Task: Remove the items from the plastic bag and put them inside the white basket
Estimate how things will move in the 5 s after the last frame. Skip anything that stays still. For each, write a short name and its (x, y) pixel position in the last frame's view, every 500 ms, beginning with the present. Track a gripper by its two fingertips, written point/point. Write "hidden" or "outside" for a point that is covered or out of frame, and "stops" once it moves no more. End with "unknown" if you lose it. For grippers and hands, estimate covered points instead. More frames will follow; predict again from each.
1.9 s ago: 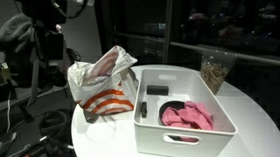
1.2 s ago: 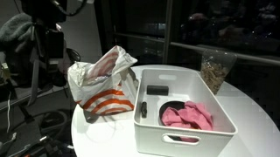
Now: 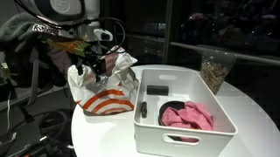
gripper: (98, 81)/(82, 75) (105, 77)/(90, 74) (108, 98)/(94, 95) (105, 92)/(99, 91) (105, 64)/(104, 64) (97, 29)/(96, 30) (95, 43)/(90, 43) (107, 77)/(93, 75) (115, 93)/(100, 91) (117, 101)/(105, 100) (110, 92)/(108, 91)

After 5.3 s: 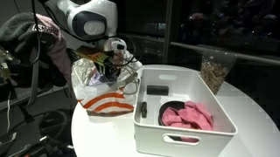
purple checkered cloth: (103, 86) (98, 61) (92, 36) (102, 24) (140, 39) (164, 63) (162, 99) (167, 111) stops
gripper: (106, 81)/(105, 80) (104, 50)/(103, 49) outside outside outside (172, 26)/(170, 27) (166, 77)/(163, 77) (162, 62)/(150, 62) (126, 59)/(113, 58) (111, 65)/(97, 64) (106, 76)/(90, 72)

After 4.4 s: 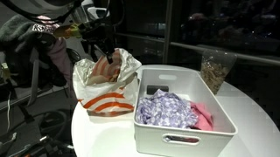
brown plush animal: (109, 86) (109, 86) (109, 86) (109, 86) hidden hidden hidden (99, 72) (96, 47) (114, 25) (142, 32)
gripper: (111, 63)/(97, 62) (107, 74)/(92, 71) (109, 81)/(93, 78) (118, 79)/(103, 79) (123, 83)/(112, 83) (120, 84)/(117, 84) (115, 78)/(114, 78) (103, 64)/(101, 64) (99, 39)/(98, 39) (112, 5)/(111, 5) (155, 12)/(154, 12)

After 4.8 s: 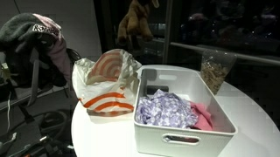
brown plush animal: (136, 20) (151, 50) (166, 79) (171, 92) stops
white and orange plastic bag: (106, 85) (106, 85) (106, 85) (106, 85) (106, 85) (106, 85) (106, 85) (107, 88) (107, 91) (108, 91) (107, 88)
gripper: (141, 0)/(139, 1) (166, 34)/(164, 34) (171, 51)/(166, 50) (167, 35)/(149, 34) (122, 54)/(105, 49) (107, 75)/(90, 68) (111, 82)/(95, 77) (117, 95)/(102, 91) (113, 103)/(98, 101) (109, 103)/(103, 102) (101, 91)/(100, 91)

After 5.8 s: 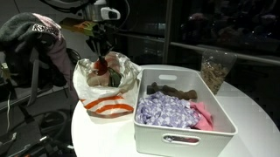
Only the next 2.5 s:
plush carrot with green leaves: (105, 72) (118, 48) (144, 36) (161, 64) (156, 93) (155, 95)
gripper: (103, 62)/(102, 62) (113, 35)/(113, 35) (142, 13)/(142, 13) (163, 53)/(162, 53) (165, 68)/(157, 65) (156, 65)/(140, 60)

